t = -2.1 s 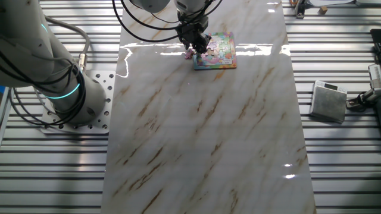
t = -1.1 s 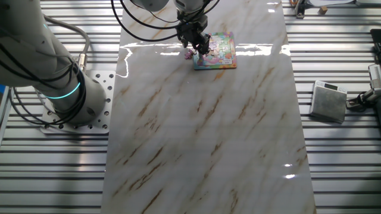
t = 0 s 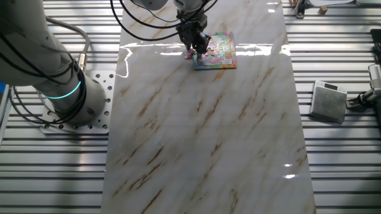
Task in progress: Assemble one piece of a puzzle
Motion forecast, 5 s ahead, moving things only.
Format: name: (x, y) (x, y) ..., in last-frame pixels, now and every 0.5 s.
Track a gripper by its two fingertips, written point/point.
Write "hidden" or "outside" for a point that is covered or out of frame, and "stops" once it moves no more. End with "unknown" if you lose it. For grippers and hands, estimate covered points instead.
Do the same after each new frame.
pink puzzle piece: (190, 54) (190, 54) (192, 54) (197, 52) (204, 51) (206, 51) (208, 52) stops
gripper: (190, 50)/(198, 55) (192, 51)/(197, 54) (194, 50)/(199, 54) (198, 48)/(204, 51) (205, 46)/(210, 50) (208, 46)/(214, 49) stops

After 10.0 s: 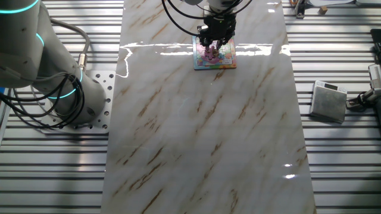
gripper: (209, 50)/(216, 49) (209, 50)/(216, 49) (207, 50)/(218, 49) (212, 48)/(218, 48) (218, 46)/(218, 46) (220, 46)/(220, 46) (220, 46)/(220, 46) (218, 45)/(222, 46) (211, 43)/(229, 48) stops

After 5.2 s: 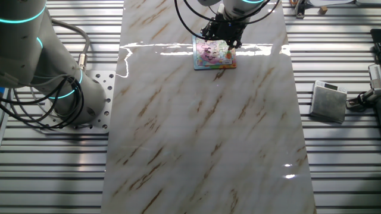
gripper: (208, 42)/(228, 49) (206, 42)/(226, 50) (203, 42)/(223, 50) (202, 42)/(222, 50) (200, 42)/(219, 50) (197, 41)/(217, 49) stops

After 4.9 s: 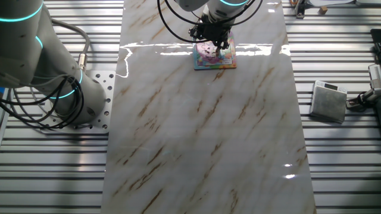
gripper: (196, 42)/(216, 50) (194, 41)/(214, 49) (194, 40)/(214, 48) (195, 42)/(215, 49) (195, 48)/(211, 54) (194, 53)/(210, 58) (193, 55)/(209, 60) (192, 57)/(208, 62) stops

